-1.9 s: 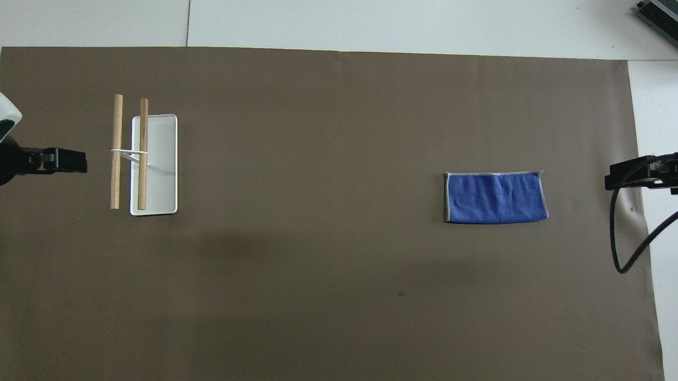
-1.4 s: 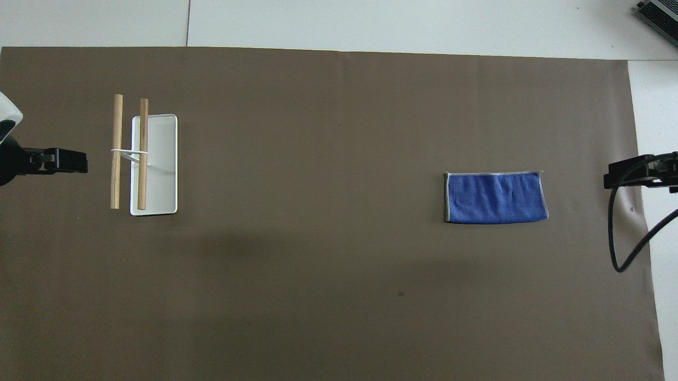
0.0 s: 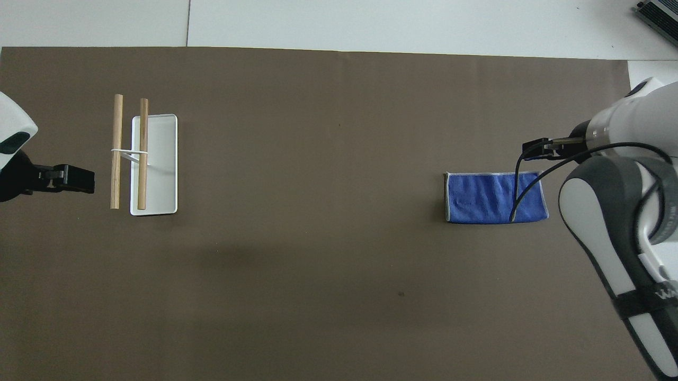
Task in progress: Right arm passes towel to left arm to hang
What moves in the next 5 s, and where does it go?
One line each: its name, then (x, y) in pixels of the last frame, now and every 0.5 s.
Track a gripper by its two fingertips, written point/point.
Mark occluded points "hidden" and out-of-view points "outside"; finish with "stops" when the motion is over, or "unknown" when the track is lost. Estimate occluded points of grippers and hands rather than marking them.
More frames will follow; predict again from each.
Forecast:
blue towel: (496, 198) (496, 198) (496, 197) (495, 194) (493, 179) (469, 156) (411, 146) (336, 151) (287, 152) (276, 150) (274, 149)
robot's left gripper: (91, 187)/(33, 189) (82, 185)/(22, 187) (77, 180)/(17, 183) (77, 181)/(18, 182) (79, 179)/(20, 180) (82, 165)/(26, 184) (102, 155)/(61, 191) (135, 127)/(124, 178) (201, 133)/(209, 185) (234, 144)/(246, 192) (243, 140)/(250, 169)
robot's right gripper: (573, 155)/(527, 155) (523, 181)/(487, 183) (523, 191)/(488, 194) (506, 191)/(493, 191) (502, 176)/(500, 176) (493, 153)/(490, 153) (428, 143)/(425, 142) (341, 147)/(339, 145) (292, 150)/(290, 148) (287, 144)/(286, 141) (287, 144)/(286, 141)

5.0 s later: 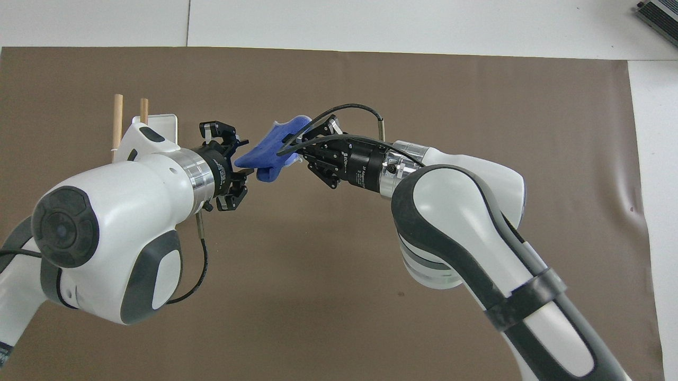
blue towel: (274, 149) (275, 146) (256, 138) (203, 136) (177, 141) (139, 135) (125, 133) (125, 136) (124, 138) (135, 138) (138, 138)
robot's left gripper: (244, 141)/(250, 169) (249, 150)/(249, 151) (233, 129)/(233, 130) (178, 108)/(178, 109) (153, 118)/(153, 119) (83, 118)/(82, 119) (61, 120)/(61, 122) (70, 136)/(70, 137) (74, 135)/(71, 149) (63, 125)/(45, 160) (56, 130)/(22, 161)
robot's right gripper: (287, 144)/(286, 141) (287, 144)/(287, 141) (293, 141)/(292, 135) (363, 143)/(337, 124) (462, 136)/(421, 136) (532, 142)/(483, 140) (618, 157)/(562, 149) (664, 174)/(605, 161) (670, 180)/(609, 168) outside/(625, 178) (672, 191)/(613, 184)

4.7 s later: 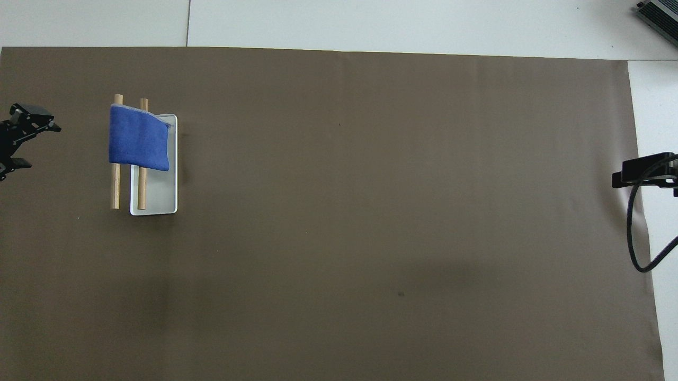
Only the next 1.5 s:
robot's left gripper: (55, 128)/(28, 162) (66, 145)/(24, 170) (50, 183)/outside (40, 185)/outside
robot's right gripper: (675, 189)/(617, 181) (667, 193)/(609, 186) (665, 197)/(607, 190) (659, 190)/(600, 186)

